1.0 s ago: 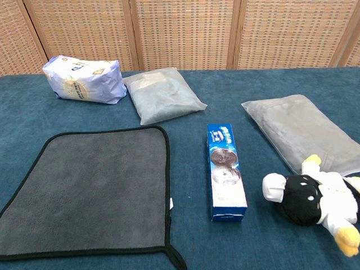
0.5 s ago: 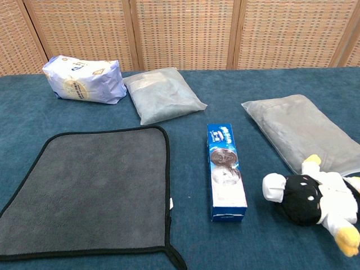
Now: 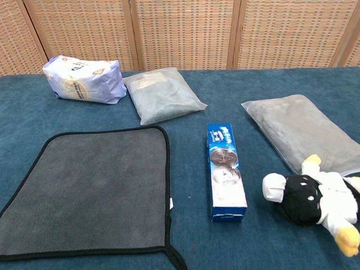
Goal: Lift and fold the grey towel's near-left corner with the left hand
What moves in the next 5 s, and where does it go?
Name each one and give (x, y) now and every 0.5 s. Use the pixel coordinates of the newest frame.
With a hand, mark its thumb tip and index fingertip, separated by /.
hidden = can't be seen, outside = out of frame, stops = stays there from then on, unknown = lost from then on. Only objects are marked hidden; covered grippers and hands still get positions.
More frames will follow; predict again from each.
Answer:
grey and green towel: (92, 194) (92, 194) (92, 194) (92, 194) (92, 194) (92, 194) (94, 193) (94, 193) (95, 192) (99, 187) (107, 177)
left robot hand: outside outside (0, 245)/(2, 194) (0, 246)/(19, 196) (0, 244)/(34, 195) (3, 240)/(37, 197) (12, 232)/(37, 201) (12, 229)/(22, 211) (13, 219)/(15, 207) (17, 196)/(17, 185) (34, 167)/(35, 155)

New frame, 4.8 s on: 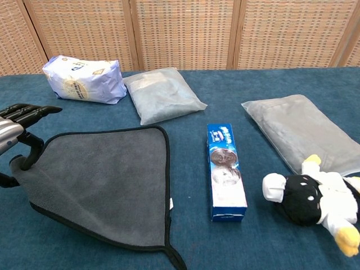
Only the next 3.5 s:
grey and green towel: (102, 184) (115, 168) (120, 164) (125, 166) (128, 166) stops
left robot hand: (24, 181)/(24, 169) (49, 146)/(52, 134) (84, 131)/(87, 121) (102, 138)/(104, 128) (117, 142)/(120, 131) (118, 138)/(134, 104) (117, 137)/(143, 81) (49, 153)/(82, 87)

